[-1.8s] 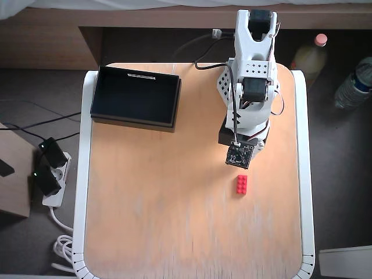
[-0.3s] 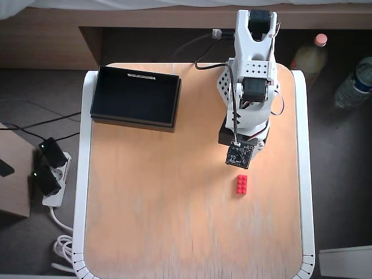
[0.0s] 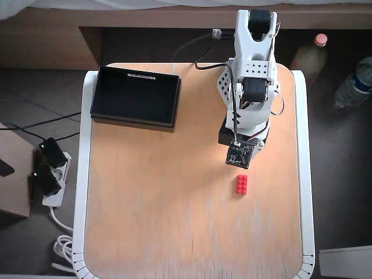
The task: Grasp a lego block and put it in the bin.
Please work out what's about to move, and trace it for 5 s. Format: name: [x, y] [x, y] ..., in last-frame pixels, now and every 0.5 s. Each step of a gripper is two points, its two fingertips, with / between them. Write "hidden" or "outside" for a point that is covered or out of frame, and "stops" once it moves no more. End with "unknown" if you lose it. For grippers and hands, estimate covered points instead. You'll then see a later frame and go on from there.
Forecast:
white robot gripper: [240, 152]/[245, 153] [240, 152]/[245, 153] [237, 163]/[244, 164] [235, 168]/[252, 167] [233, 169]/[254, 168] [231, 169]/[252, 170] [229, 173]/[251, 175] [229, 176]/[250, 179] [229, 179]/[249, 182] stops

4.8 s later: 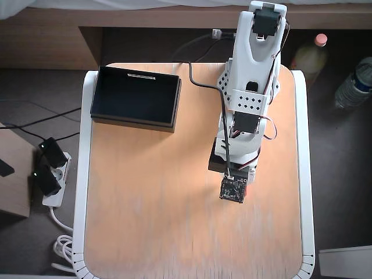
red lego block: [242, 184] hidden hidden hidden hidden hidden hidden [167, 132] [154, 108] [154, 99] hidden
white robot gripper: [226, 180]/[246, 183] [230, 183]/[251, 185] [233, 185]/[253, 186] [233, 185]/[249, 186] [232, 184]/[245, 186] [220, 181]/[232, 184] [191, 162]/[201, 168] [164, 127]/[170, 137] [152, 102]/[155, 114] [148, 92]/[149, 103] [135, 89]/[135, 101]

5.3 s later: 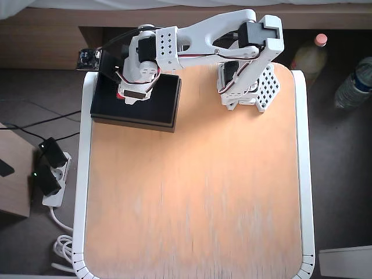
red lego block: [126, 95] [130, 102] [133, 107] stops
white robot gripper: [126, 89]/[124, 101] [124, 88]/[122, 107] [118, 84]/[117, 109] [129, 121]/[133, 135] [175, 167]/[181, 171] [215, 190]/[222, 190] [228, 185]/[234, 185] [232, 172]/[238, 172] [237, 158]/[241, 159] [238, 152]/[243, 153] [238, 151]/[243, 152]

